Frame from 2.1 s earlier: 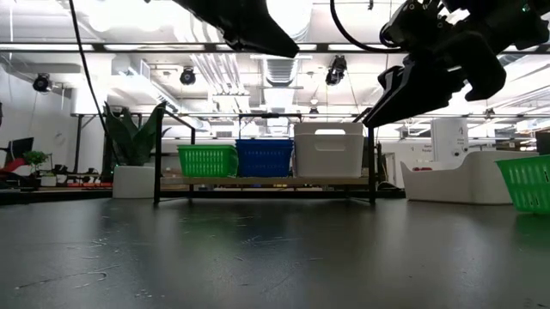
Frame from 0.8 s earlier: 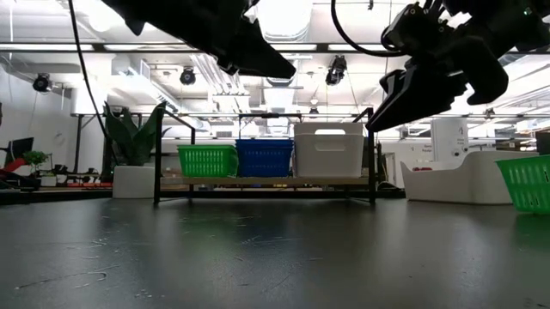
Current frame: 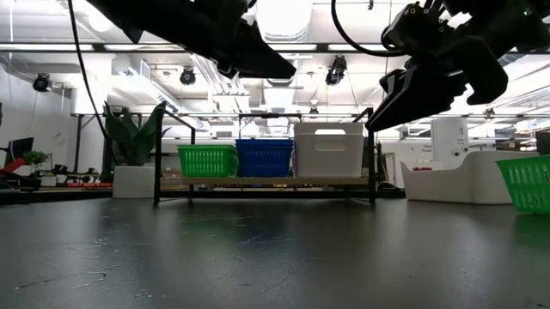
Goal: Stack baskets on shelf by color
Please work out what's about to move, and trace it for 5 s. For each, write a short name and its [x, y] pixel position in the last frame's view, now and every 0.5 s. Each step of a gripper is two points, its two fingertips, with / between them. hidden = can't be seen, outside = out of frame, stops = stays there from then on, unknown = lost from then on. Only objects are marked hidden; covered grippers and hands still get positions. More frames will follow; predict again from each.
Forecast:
white plastic bin: [471, 179] [471, 179] [471, 179] [471, 179] [471, 179] [471, 179] [471, 179] [471, 179] [472, 175] [480, 155] [461, 98]
left gripper: [290, 78]/[297, 71] [290, 81]/[297, 73] [290, 82]/[296, 75] [289, 77]/[294, 71] [286, 72]/[290, 67] [281, 68]/[286, 62] [282, 66]/[286, 60] [282, 62]/[286, 56] [281, 50]/[285, 45] [278, 40]/[282, 34] [278, 38]/[281, 32]
right gripper: [370, 132]/[364, 126] [370, 132]/[364, 126] [375, 124]/[370, 119] [418, 105]/[413, 101] [479, 101]/[474, 97] [523, 113]/[528, 110] [508, 125]/[515, 121] [506, 148]/[495, 143] [498, 164]/[492, 158] [486, 148]/[483, 143] [449, 85]/[448, 81]

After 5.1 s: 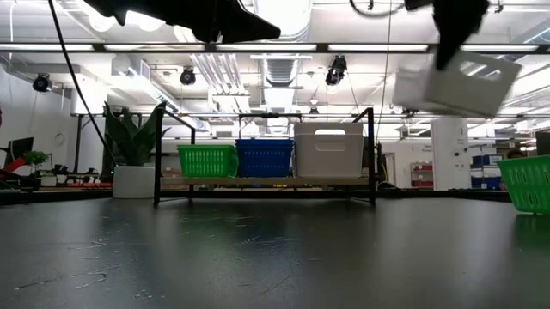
white plastic bin: [456, 84] [393, 52] [349, 67] [331, 93] [331, 109] [331, 121] [329, 129] [328, 137] stops
left gripper: [278, 38]/[281, 32] [256, 25]/[260, 19] [242, 16]/[246, 11] [242, 15]/[245, 10] [242, 14]/[245, 9] [242, 12]/[246, 7] [242, 12]/[246, 7] [242, 12]/[246, 7] [242, 15]/[245, 9] [242, 11]/[245, 6] [242, 9]/[245, 3]
right gripper: [440, 70]/[440, 66] [374, 27]/[376, 24] [327, 43]/[330, 40] [308, 76]/[312, 73] [308, 93]/[311, 90] [307, 101]/[311, 99] [312, 95]/[317, 92] [318, 88]/[323, 85] [325, 39]/[328, 37] [380, 37]/[383, 33] [505, 120]/[511, 116]

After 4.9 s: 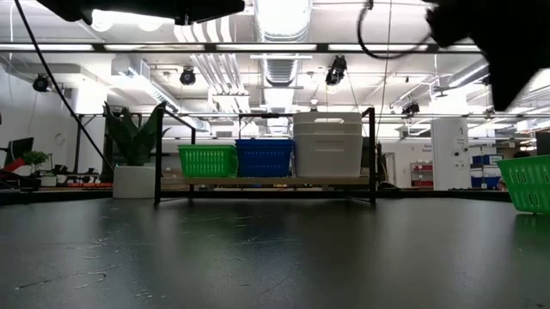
green plastic basket: [543, 185] [543, 185] [543, 185] [520, 185] [353, 144] [280, 167] [273, 177] [271, 185] stops
left gripper: [242, 9]/[245, 3] [242, 8]/[245, 2] [242, 8]/[245, 2] outside outside outside outside outside outside [267, 25]/[271, 21] [265, 82]/[271, 70]
right gripper: [499, 112]/[504, 107] [526, 153]/[540, 149] [521, 170]/[529, 168] [477, 201]/[481, 196] [345, 130]/[342, 125] [303, 176]/[300, 171] [305, 180]/[295, 175] [326, 153]/[310, 148] [343, 99]/[335, 95] [352, 47]/[348, 43] [384, 4]/[382, 0]

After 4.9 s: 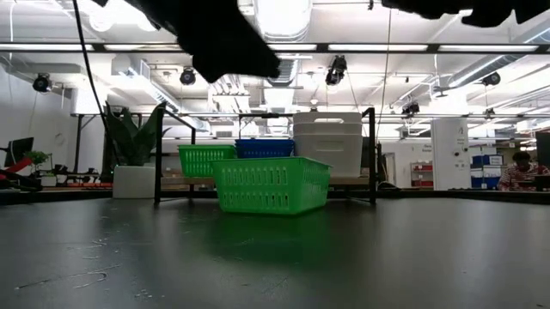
green plastic basket: [271, 185] [271, 185] [271, 185] [253, 182] [231, 131] [216, 108] [213, 127] [209, 135] [206, 137] [206, 149] [206, 156]
left gripper: [277, 76]/[280, 62] [219, 104]/[235, 104] [260, 156]/[266, 150] [255, 173]/[261, 168] [232, 120]/[237, 117] [217, 97]/[221, 95] [215, 120]/[218, 117] [211, 129]/[215, 126] [206, 131]/[210, 128] [208, 128]/[212, 124] [221, 105]/[225, 101]
right gripper: [382, 4]/[379, 0] [395, 3]/[393, 0] [394, 5]/[392, 0] [394, 7]/[392, 2] [394, 7]/[392, 2] [394, 8]/[392, 3] [394, 9]/[392, 4] [394, 10]/[392, 5] [394, 10]/[392, 5] [394, 8]/[392, 4] [393, 0]/[390, 0]

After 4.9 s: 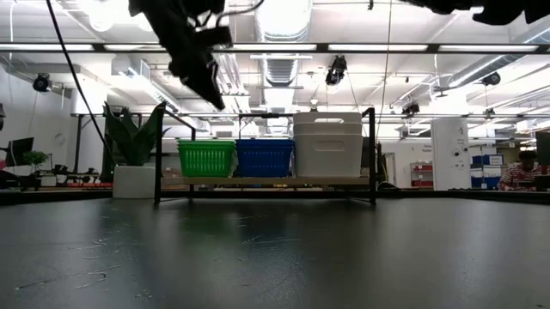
left gripper: [220, 110]/[224, 106] [226, 83]/[230, 81] [220, 125]/[223, 123] [215, 150]/[218, 148] [213, 148]/[217, 146] [212, 124]/[216, 122] [198, 123]/[202, 121] [180, 154]/[184, 152] [186, 145]/[190, 143] [194, 143]/[199, 140] [196, 149]/[201, 146]
right gripper: [394, 0]/[392, 0] [387, 0]/[384, 0] [373, 0]/[371, 0] [365, 0]/[362, 0] stops

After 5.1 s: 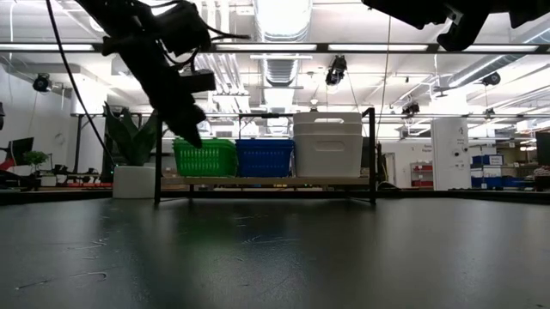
left gripper: [198, 149]/[202, 146] [213, 141]/[217, 138] [204, 104]/[208, 100] [204, 74]/[208, 69] [239, 80]/[243, 76] [259, 101]/[262, 97] [262, 97]/[265, 93] [266, 94]/[269, 89] [230, 119]/[234, 116] [218, 142]/[221, 140] [215, 150]/[219, 148]
right gripper: [363, 3]/[360, 0] [363, 1]/[361, 0] [349, 31]/[347, 27] [338, 54]/[335, 48] [338, 48]/[336, 42] [338, 46]/[335, 40] [338, 46]/[335, 40] [338, 47]/[335, 41] [338, 50]/[336, 44] stops

